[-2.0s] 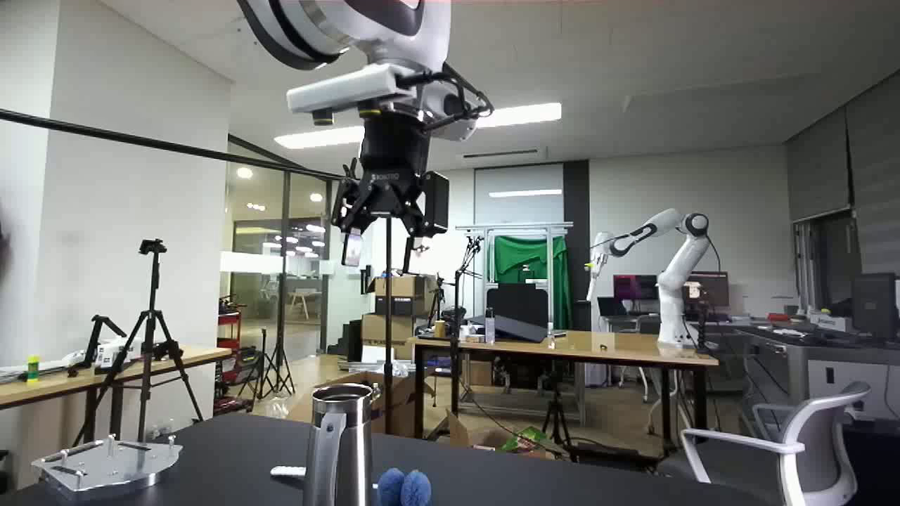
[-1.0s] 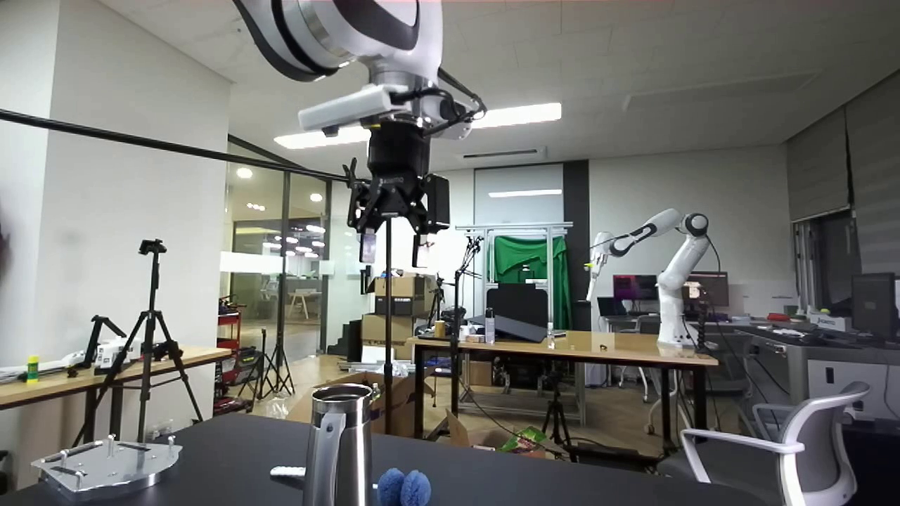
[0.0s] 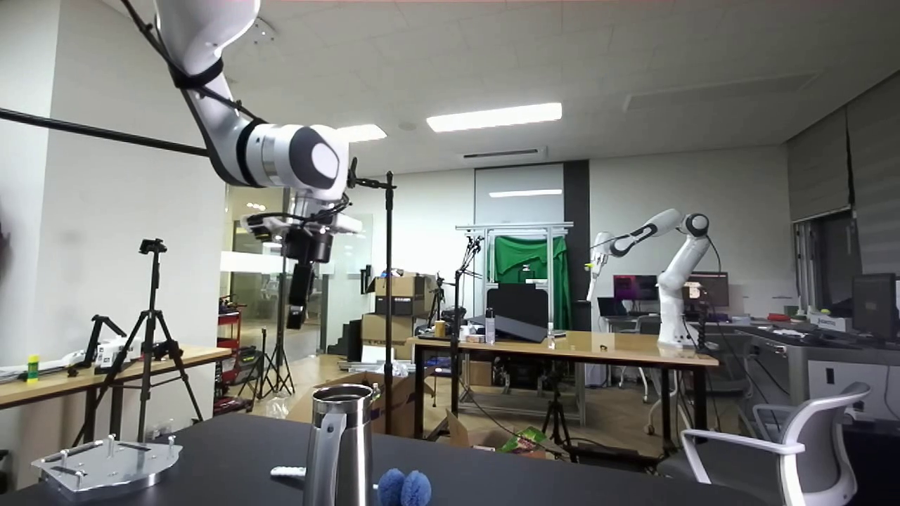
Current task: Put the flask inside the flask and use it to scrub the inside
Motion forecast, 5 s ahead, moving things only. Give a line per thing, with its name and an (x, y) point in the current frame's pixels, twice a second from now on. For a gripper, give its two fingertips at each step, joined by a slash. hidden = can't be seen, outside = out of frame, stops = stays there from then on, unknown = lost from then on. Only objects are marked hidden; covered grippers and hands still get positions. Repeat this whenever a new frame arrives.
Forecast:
white bottle brush with blue head: (354, 482) (354, 482) (354, 482) (354, 482) (354, 482) (354, 482) (354, 482) (354, 482) (366, 469) (382, 439) (389, 365)
gripper: (296, 328)/(299, 322) (291, 329)/(297, 323) (294, 334)/(307, 324) (309, 368)/(330, 350) (302, 417)/(321, 397) (295, 461)/(314, 440) (295, 475)/(313, 454) (292, 484)/(304, 468) (295, 478)/(300, 473) (324, 431)/(328, 427) (342, 343)/(344, 339)

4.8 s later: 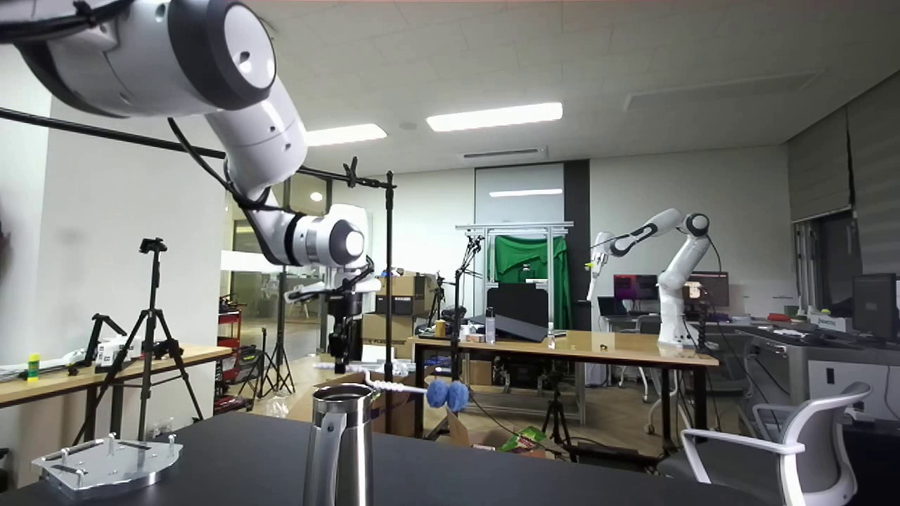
white bottle brush with blue head: (395, 387) (379, 334) (368, 302) (361, 287) (349, 264) (348, 263) (345, 263) (337, 263) (330, 263) (332, 279) (334, 295)
gripper: (341, 373)/(344, 369) (331, 309)/(333, 305) (324, 262)/(326, 259) (325, 232)/(327, 231) (323, 203)/(325, 203) (333, 197)/(336, 198) (334, 194)/(337, 196) (325, 181)/(329, 184) (321, 177)/(325, 181) (330, 189)/(335, 194) (331, 218)/(335, 222)

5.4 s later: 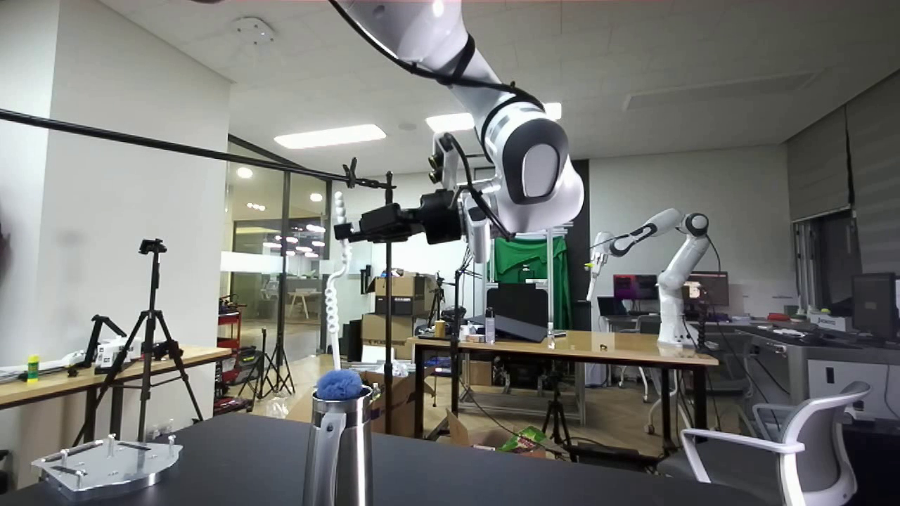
white bottle brush with blue head: (336, 313) (342, 352) (339, 423) stops
gripper: (335, 238)/(340, 241) (343, 272)/(347, 274) (339, 290)/(346, 295) (332, 264)/(332, 278) (352, 296)/(341, 310) (376, 324)/(358, 328) (367, 320)/(348, 321) (352, 300)/(333, 313) (361, 316)/(329, 324) (366, 327)/(327, 334) (360, 331)/(318, 343)

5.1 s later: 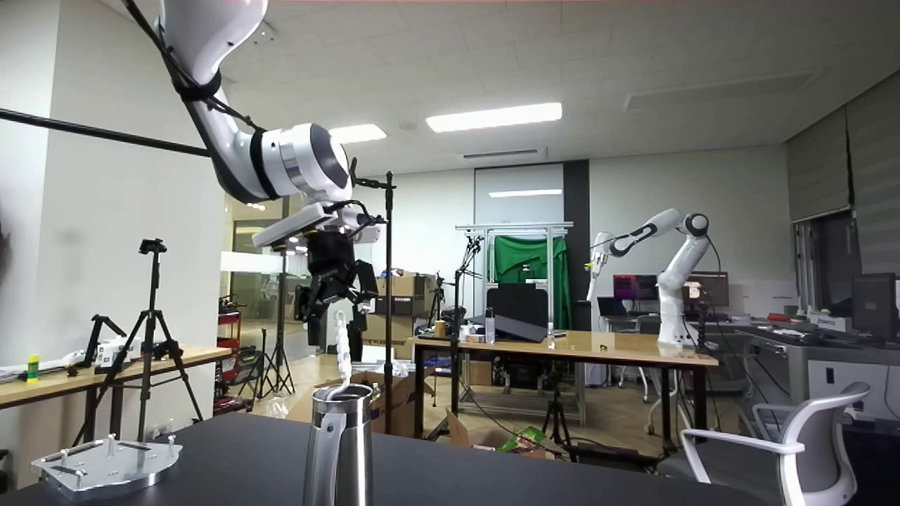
white bottle brush with blue head: (339, 427) (339, 427) (341, 426) (337, 421) (336, 370) (333, 353) (330, 410) (324, 376) (328, 383) (336, 421) (323, 374)
stainless steel flask with handle: (339, 450) (339, 450) (339, 450) (336, 450) (329, 450) (328, 450) (328, 450) (326, 449) (325, 448) (326, 447) (319, 448)
gripper: (360, 331)/(318, 344) (357, 340)/(325, 353) (349, 348)/(339, 352) (343, 347)/(337, 348) (337, 298)/(333, 299) (332, 277)/(328, 277) (331, 356)/(328, 354) (314, 300)/(311, 300) (325, 282)/(322, 282) (355, 350)/(353, 349) (318, 290)/(315, 290)

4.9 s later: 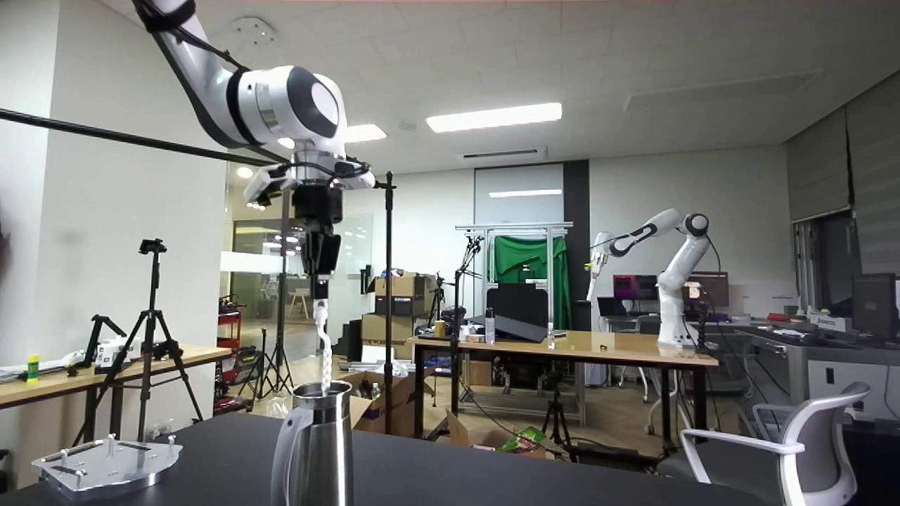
white bottle brush with blue head: (323, 375) (323, 362) (325, 427) (326, 402) (328, 371) (322, 417) (321, 398) (307, 353) (310, 393) (312, 425) (314, 426)
gripper: (323, 301)/(320, 301) (311, 279)/(308, 279) (328, 352)/(325, 351) (320, 302)/(317, 303) (324, 295)/(321, 295) (337, 344)/(335, 342) (328, 322)/(326, 321) (298, 276)/(295, 276) (308, 349)/(305, 347) (319, 350)/(316, 348) (306, 315)/(294, 315)

